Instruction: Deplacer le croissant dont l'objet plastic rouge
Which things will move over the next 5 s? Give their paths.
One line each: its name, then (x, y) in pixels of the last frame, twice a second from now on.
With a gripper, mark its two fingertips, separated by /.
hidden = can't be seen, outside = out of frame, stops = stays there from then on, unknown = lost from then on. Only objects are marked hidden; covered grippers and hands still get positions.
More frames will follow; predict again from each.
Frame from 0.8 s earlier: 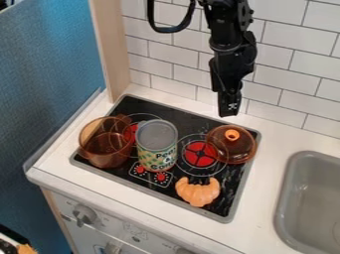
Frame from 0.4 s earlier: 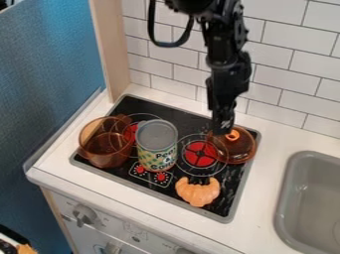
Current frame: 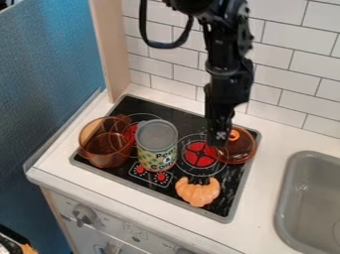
orange toy croissant: (198, 192) (198, 192) (198, 192) (198, 193) (197, 191) (195, 187) (174, 173) (153, 159) (119, 146) (99, 140) (99, 140)
black robot gripper: (216, 146)/(218, 130) (212, 187)/(215, 166) (206, 211)/(210, 187) (197, 211)/(202, 184) (195, 206)/(199, 186) (193, 203)/(196, 182) (174, 190)/(175, 169) (154, 177)/(155, 156) (124, 162)/(120, 145) (106, 154)/(101, 138) (106, 152)/(99, 137)

